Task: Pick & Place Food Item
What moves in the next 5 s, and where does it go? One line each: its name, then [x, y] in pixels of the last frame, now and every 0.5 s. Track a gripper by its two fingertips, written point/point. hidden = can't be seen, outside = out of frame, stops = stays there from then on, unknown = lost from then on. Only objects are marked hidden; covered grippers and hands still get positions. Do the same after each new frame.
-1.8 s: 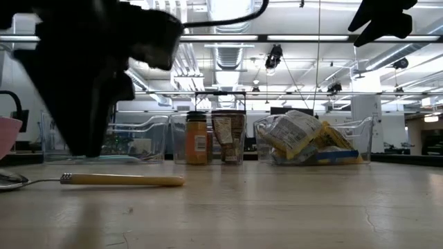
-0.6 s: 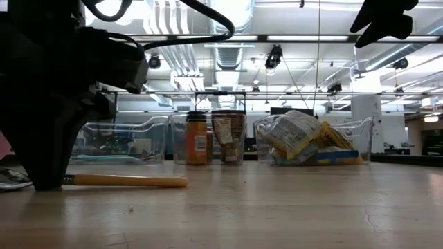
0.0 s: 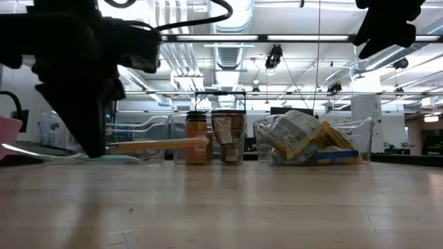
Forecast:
metal spoon with yellow handle: [105, 148] [137, 83] [125, 69] [114, 93] [111, 127] [113, 146] [114, 148] [115, 150] stops
robot's left gripper: [91, 158]/[90, 158] [129, 93]/[129, 93] [124, 74]/[124, 73] [111, 96]/[112, 96] [108, 127]/[108, 127] [105, 148]/[106, 148] [110, 157]/[110, 157] [110, 157]/[111, 157] [109, 157]/[110, 157] [111, 152]/[117, 150] [125, 126]/[132, 121]
robot's right gripper: [356, 46]/[360, 58] [347, 33]/[351, 48] [348, 33]/[351, 48] [349, 32]/[352, 48] [347, 31]/[351, 47] [337, 22]/[342, 41] stops

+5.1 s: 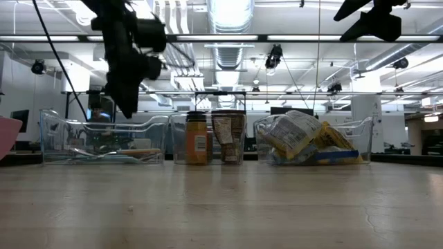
robot's left gripper: [128, 119]/[133, 114] [100, 93]/[96, 79] [54, 70]/[48, 47] [45, 65]/[32, 38] [64, 52]/[46, 17] [44, 66]/[10, 6] outside outside outside outside outside

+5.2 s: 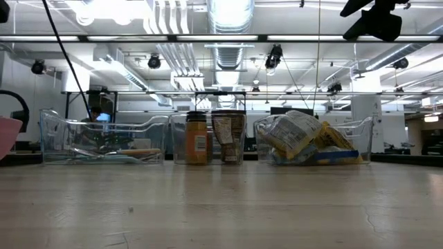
robot's right gripper: [343, 18]/[345, 38] [343, 18]/[345, 39] [345, 17]/[346, 38] [345, 18]/[346, 38] [345, 18]/[346, 38] [345, 18]/[346, 38] [345, 18]/[346, 39] [344, 18]/[347, 39] [344, 17]/[347, 38] [342, 13]/[343, 35] [348, 1]/[337, 26]

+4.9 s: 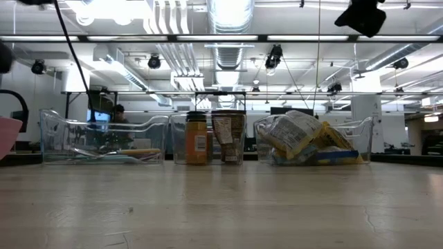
red food box: hidden [129, 46] [235, 37] [255, 8] [253, 1] [251, 1] [249, 1] [248, 1] [247, 0] stops
robot's left gripper: outside [93, 84]/[118, 32] [240, 69]/[261, 36] [259, 30]/outside [260, 6]/outside [260, 4]/outside [260, 6]/outside [258, 7]/outside outside stops
robot's right gripper: outside/[339, 25] outside/[322, 16] outside outside outside outside outside outside outside outside outside

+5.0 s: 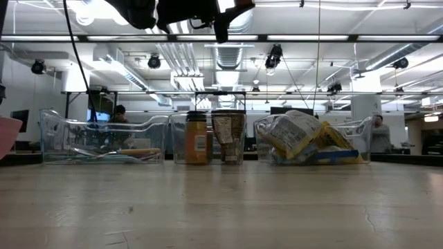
red food box: [244, 0] [230, 0] [221, 13] [219, 7] [217, 9] [217, 13] [215, 14] [214, 15] [214, 14] [215, 12] hidden
robot's left gripper: [256, 0]/outside outside [234, 30]/outside [230, 21]/outside [225, 29]/outside [225, 33]/[240, 3] [223, 35]/[239, 4] [222, 37]/[237, 6] [219, 45]/[236, 14] [222, 40]/[233, 4] [221, 23]/outside

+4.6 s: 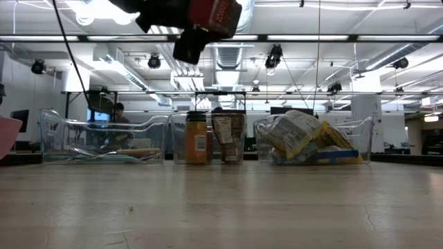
robot's left gripper: [226, 35]/[234, 0] [223, 13]/outside outside outside stops

